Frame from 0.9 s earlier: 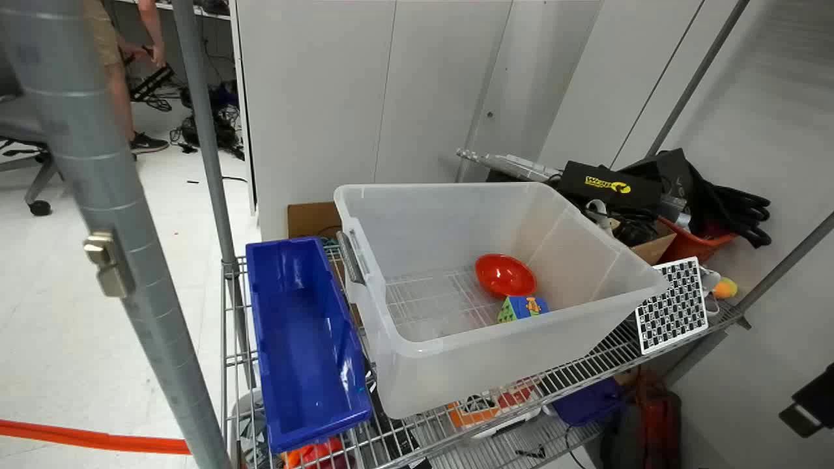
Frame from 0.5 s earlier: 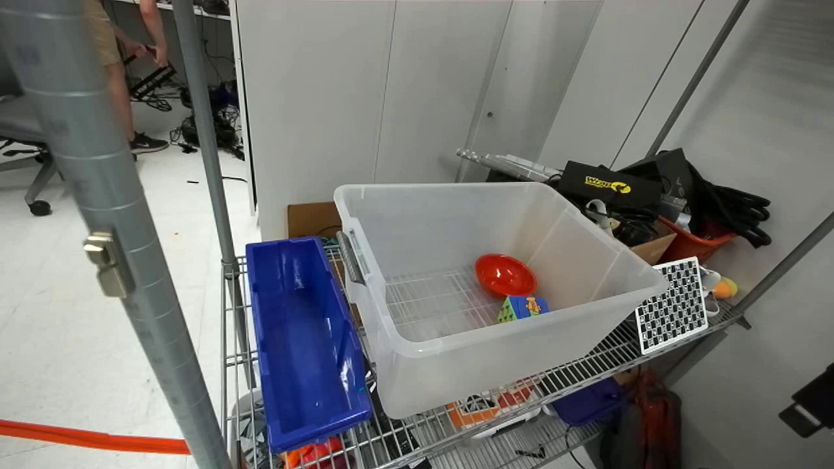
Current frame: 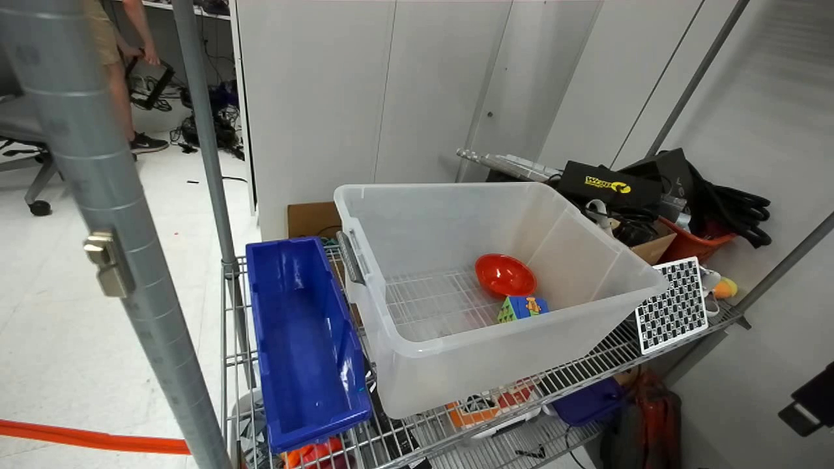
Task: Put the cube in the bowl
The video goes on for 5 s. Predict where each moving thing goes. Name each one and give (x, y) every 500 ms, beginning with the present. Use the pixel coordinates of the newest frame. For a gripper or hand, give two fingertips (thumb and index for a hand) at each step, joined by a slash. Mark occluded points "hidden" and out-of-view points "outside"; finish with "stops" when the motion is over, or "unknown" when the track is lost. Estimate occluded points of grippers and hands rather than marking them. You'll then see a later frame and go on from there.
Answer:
colorful soft cube: (524, 317) (524, 317) (524, 317) (524, 317) (524, 317) (524, 317) (524, 316) (525, 318) (528, 316) (545, 287) (527, 247)
white VR controller: hidden hidden hidden (797, 311) (797, 361) (812, 388) (812, 401) hidden hidden (784, 296) (758, 312)
operator's hand: outside outside outside (791, 284)/(758, 306) (788, 332)/(756, 354) (809, 356)/(782, 382) (809, 373)/(784, 398) (820, 365)/(812, 389) outside (782, 270)/(751, 284) (751, 286)/(724, 300)
gripper: outside/(795, 421) (768, 304)/(710, 311) (664, 229)/(610, 216) (596, 237)/(552, 222) (562, 274)/(523, 261) (548, 300)/(510, 289) (543, 310)/(510, 302) (533, 308)/(520, 305) (530, 308)/(525, 308) (560, 268)/(555, 268) (530, 226)/(526, 225)

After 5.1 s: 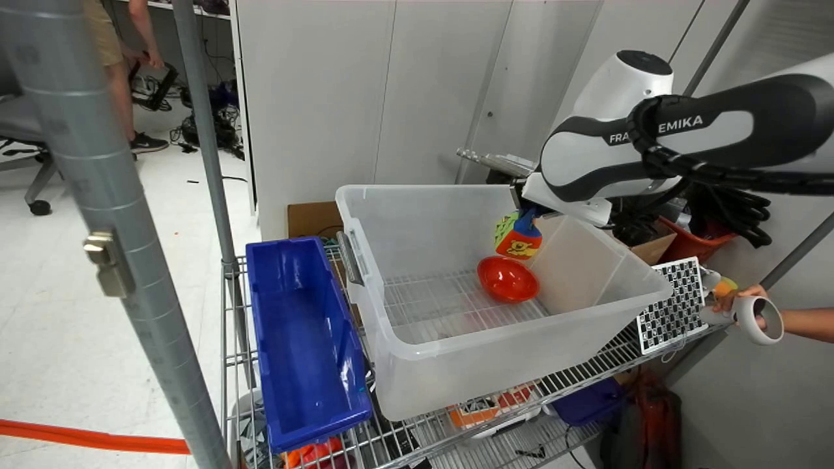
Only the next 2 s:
colorful soft cube: (517, 236) (512, 252) (501, 273) stops
white VR controller: (748, 318) (726, 350) (745, 349) (782, 336) hidden
operator's hand: (739, 293)/(714, 306) (716, 322)/(692, 339) (729, 320)/(708, 340) (761, 302)/(740, 326) outside
gripper: (527, 220)/(523, 218) (522, 235)/(518, 234) (509, 263)/(505, 261) (517, 266)/(497, 256) (538, 247)/(502, 230)

